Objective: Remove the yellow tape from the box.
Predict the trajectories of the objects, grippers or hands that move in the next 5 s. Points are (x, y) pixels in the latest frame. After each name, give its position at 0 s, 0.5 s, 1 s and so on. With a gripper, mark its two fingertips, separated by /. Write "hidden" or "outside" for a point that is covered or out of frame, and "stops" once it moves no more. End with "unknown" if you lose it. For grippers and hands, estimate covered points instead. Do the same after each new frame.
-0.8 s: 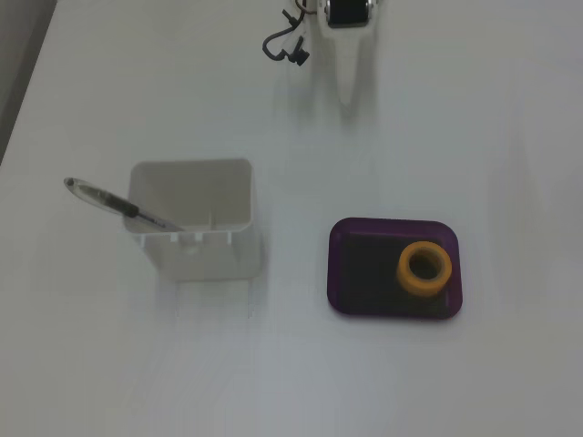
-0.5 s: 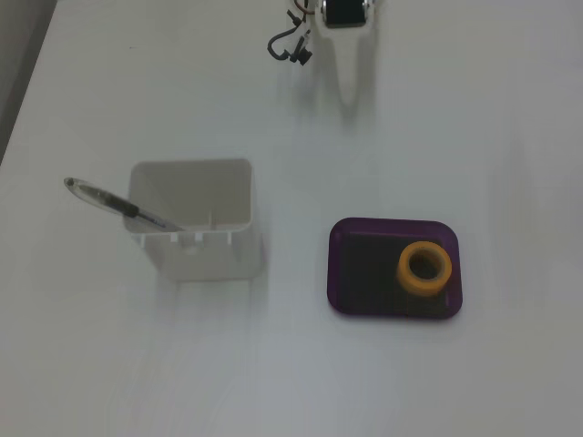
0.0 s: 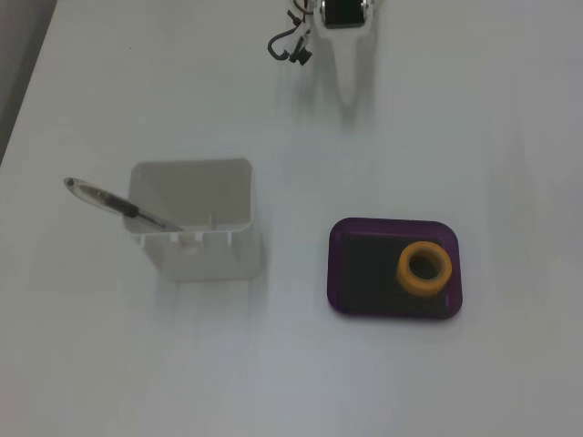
yellow tape roll: (424, 269) (424, 269) (424, 269) (420, 273) (415, 264) (418, 171) (383, 145) (356, 148) (356, 157) stops
white robot gripper: (347, 104)/(347, 99) (329, 96)/(329, 92) (418, 176)/(412, 163) (419, 260)/(416, 236) (414, 260)/(412, 242) (417, 168)/(415, 154) (382, 142)/(382, 129) (356, 145)/(356, 131) (351, 148)/(351, 131) (339, 127)/(339, 116) (327, 107)/(327, 101)

